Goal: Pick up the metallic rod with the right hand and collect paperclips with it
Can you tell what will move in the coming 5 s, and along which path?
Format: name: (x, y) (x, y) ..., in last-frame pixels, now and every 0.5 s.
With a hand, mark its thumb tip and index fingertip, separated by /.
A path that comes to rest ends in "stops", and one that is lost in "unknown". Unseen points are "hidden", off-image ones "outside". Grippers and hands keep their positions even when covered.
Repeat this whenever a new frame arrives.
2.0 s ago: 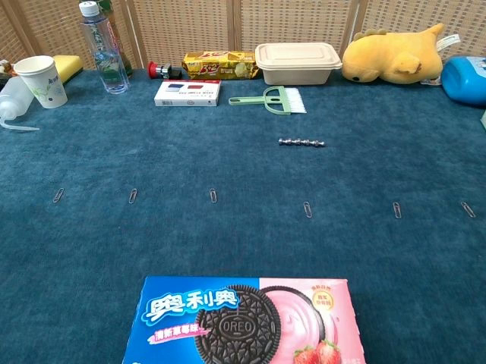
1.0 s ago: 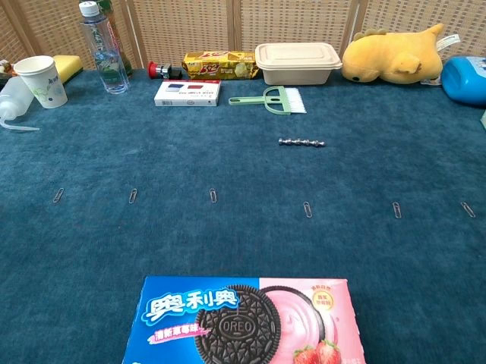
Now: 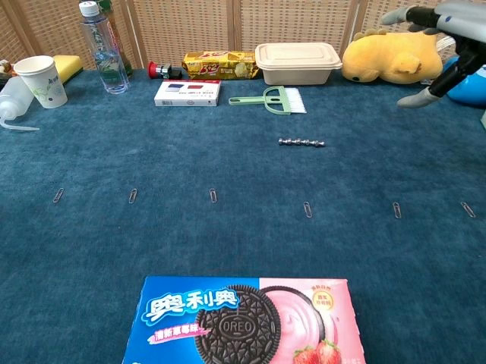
right robot hand: (399, 103)/(383, 20) (370, 110)/(355, 36) (349, 123)/(340, 80) (341, 129)/(340, 111) (332, 125)/(331, 113) (325, 130)/(327, 123) (317, 138)/(320, 132) (313, 143)/(317, 137) stops

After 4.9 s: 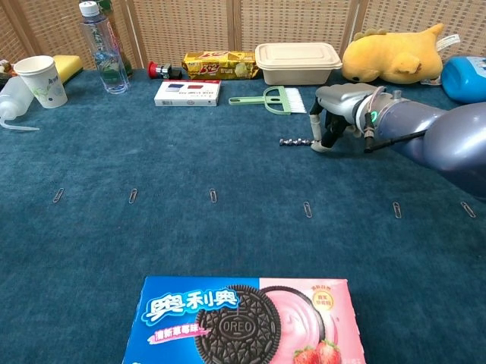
beaded metallic rod: (301, 143) (303, 143) (305, 138) (320, 112) (360, 103) (412, 132) (456, 158) (479, 183) (484, 196) (482, 198) (459, 150)
silver paperclip: (469, 209) (469, 209) (469, 209) (469, 209) (469, 209) (469, 209) (469, 209) (469, 209) (470, 208) (465, 205) (429, 166)
right robot hand: (312, 146)/(317, 140) (314, 146)/(319, 140) (317, 136)/(321, 130) (329, 108)/(334, 101) (371, 98)/(375, 89) (424, 126)/(429, 118) (469, 154)/(474, 145) outside outside outside (472, 145)/(477, 137)

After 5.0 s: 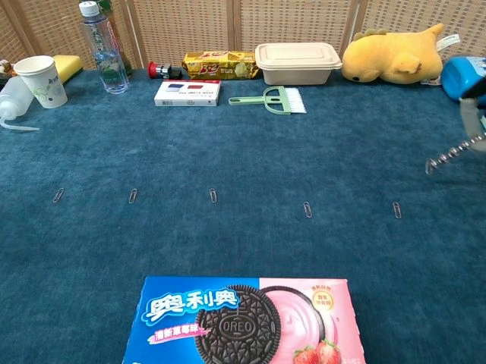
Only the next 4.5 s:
beaded metallic rod: (459, 150) (418, 146) (372, 183) (340, 186) (330, 183) (342, 149) (373, 110) (381, 130) (380, 127) (380, 127)
silver paperclip: (429, 166) (390, 163) (349, 201) (319, 204) (310, 200) (324, 167) (355, 127) (377, 140) (368, 138) (368, 138)
silver paperclip: (308, 209) (308, 209) (308, 209) (308, 209) (313, 203) (328, 169) (360, 130) (380, 142) (371, 136) (371, 136)
right robot hand: (472, 145)/(477, 137) (426, 141)/(431, 133) (378, 179)/(383, 170) (345, 181)/(349, 173) (335, 179)/(339, 170) (347, 144)/(351, 136) (377, 105)/(380, 97) (383, 95)/(368, 56) (390, 69)/(385, 14) (479, 88)/(479, 11)

